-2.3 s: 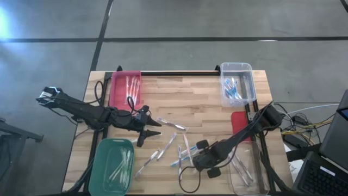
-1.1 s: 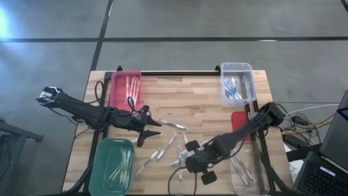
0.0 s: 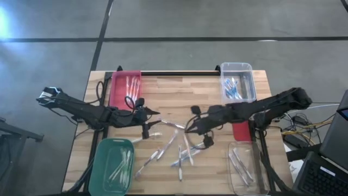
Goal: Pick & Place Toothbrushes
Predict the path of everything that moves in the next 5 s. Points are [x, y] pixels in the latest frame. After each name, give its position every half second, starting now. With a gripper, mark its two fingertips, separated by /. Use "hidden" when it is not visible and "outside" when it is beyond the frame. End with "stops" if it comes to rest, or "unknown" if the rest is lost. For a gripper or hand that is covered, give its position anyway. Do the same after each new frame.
pink wrapped toothbrush: [180, 134] [183, 127] [184, 126] [184, 126] [183, 126] [168, 115] [152, 103] [141, 94] [138, 88] [131, 76] [130, 73]
robot's left gripper: [160, 114]/[161, 121] [163, 113]/[164, 120] [176, 119]/[176, 126] [185, 121]/[186, 129] [186, 122]/[186, 124] [176, 112]/[177, 114] [152, 97]/[152, 99] [143, 94]/[144, 95] [139, 90]/[140, 91] [131, 84]/[132, 84] [131, 83]/[132, 83]
robot's right gripper: [185, 133]/[185, 133] [184, 126]/[184, 126] stops

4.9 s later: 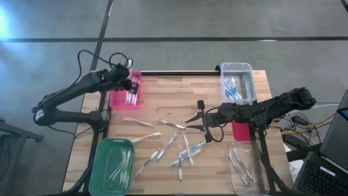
pink wrapped toothbrush: [130, 73] [130, 77] [132, 82] [134, 86] [134, 87] [134, 87] [132, 89] stops
robot's left gripper: [130, 82]/[131, 83] [130, 84]/[131, 85] [129, 86]/[130, 86] [130, 89]/[132, 89] [130, 89]/[132, 89] [130, 89]/[132, 90] [129, 89]/[133, 90] [126, 90]/[131, 91] [129, 87]/[133, 88] [148, 86]/[151, 89] [161, 110]/[162, 115]

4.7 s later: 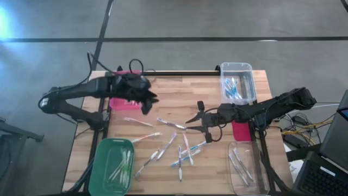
purple wrapped toothbrush: [172, 124] [172, 124] [172, 124] [172, 124] [172, 124] [172, 124] [169, 122] [163, 118] [161, 119] [171, 111] [177, 112]
robot's left gripper: [156, 95]/[158, 99] [165, 116]/[165, 121] [166, 117]/[165, 122] [168, 116]/[167, 121] [169, 120]/[168, 124] [169, 122]/[168, 126] [168, 123]/[168, 124] [156, 113]/[156, 114] [157, 116]/[157, 117] [170, 105]/[170, 105] [177, 107]/[176, 107]
robot's right gripper: [186, 128]/[185, 124] [189, 126]/[188, 125] [189, 127]/[189, 125] [193, 127]/[192, 123] [193, 128]/[192, 123] [193, 127]/[192, 124] [193, 126]/[193, 124] [193, 126]/[193, 125] [193, 126]/[193, 125] [193, 126]/[193, 126] [190, 126]/[190, 126]

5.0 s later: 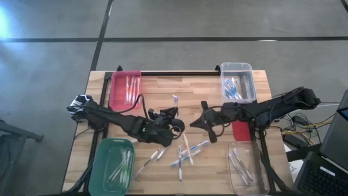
purple wrapped toothbrush: [177, 112] [176, 117] [179, 115] [183, 113] [185, 114] [186, 113] [186, 108] [185, 102] [187, 104] [190, 113] [192, 122]
robot's left gripper: [177, 107]/[176, 107] [177, 112]/[176, 112] [180, 111]/[179, 110] [184, 110]/[184, 109] [185, 108]/[185, 108] [187, 110]/[185, 109] [181, 103]/[179, 104] [180, 118]/[180, 121] [175, 129]/[175, 133] [181, 143]/[181, 146] [169, 130]/[169, 133]
robot's right gripper: [190, 126]/[190, 126] [186, 121]/[186, 116] [184, 122]/[184, 115] [183, 119]/[183, 113] [182, 117]/[182, 114] [182, 116]/[182, 115] [182, 113]/[182, 113] [185, 105]/[186, 105] [187, 105]/[188, 104] [185, 112]/[185, 111] [191, 125]/[191, 124]

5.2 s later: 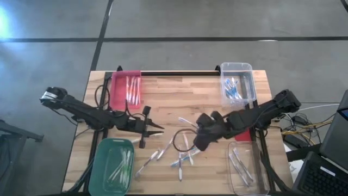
purple wrapped toothbrush: [193, 125] [210, 138] [227, 152] [239, 161] [241, 164] [241, 165] [241, 166] [241, 166] hidden hidden [241, 167]
robot's left gripper: [165, 129]/[164, 132] [162, 129]/[162, 132] [163, 130]/[162, 133] [162, 132]/[162, 134] [162, 132]/[162, 134] [162, 132]/[162, 134] [162, 132]/[162, 135] [162, 132]/[162, 135] [162, 132]/[162, 135] [160, 134]/[160, 136] [159, 134]/[159, 136]
robot's right gripper: [198, 131]/[198, 130] [220, 144]/[220, 144] [234, 158]/[234, 157] [243, 168]/[244, 168] [248, 172]/[248, 171] [248, 173]/[248, 172] [248, 173]/[250, 172] [248, 174]/[253, 172] [230, 161]/[233, 159] [213, 143]/[214, 141] [208, 139]/[210, 134]

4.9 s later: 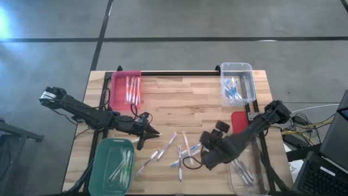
blue wrapped toothbrush: [195, 148] [195, 148] [195, 148] [195, 148] [196, 147] [201, 139] [193, 139] [185, 148] [182, 152] stops
robot's left gripper: [159, 134]/[159, 136] [160, 131]/[160, 133] [161, 127]/[161, 129] [161, 127]/[161, 130] [161, 127]/[161, 130] [161, 127]/[161, 130] [161, 129]/[161, 131] [163, 138]/[163, 140] [176, 149]/[176, 151] [180, 157]/[180, 159] [180, 159]/[180, 160]
robot's right gripper: [208, 139]/[210, 135] [211, 142]/[212, 136] [206, 147]/[205, 140] [205, 147]/[204, 141] [205, 144]/[204, 142] [215, 135]/[215, 135] [211, 133]/[211, 132] [197, 144]/[197, 143] [196, 139]/[196, 139] stops

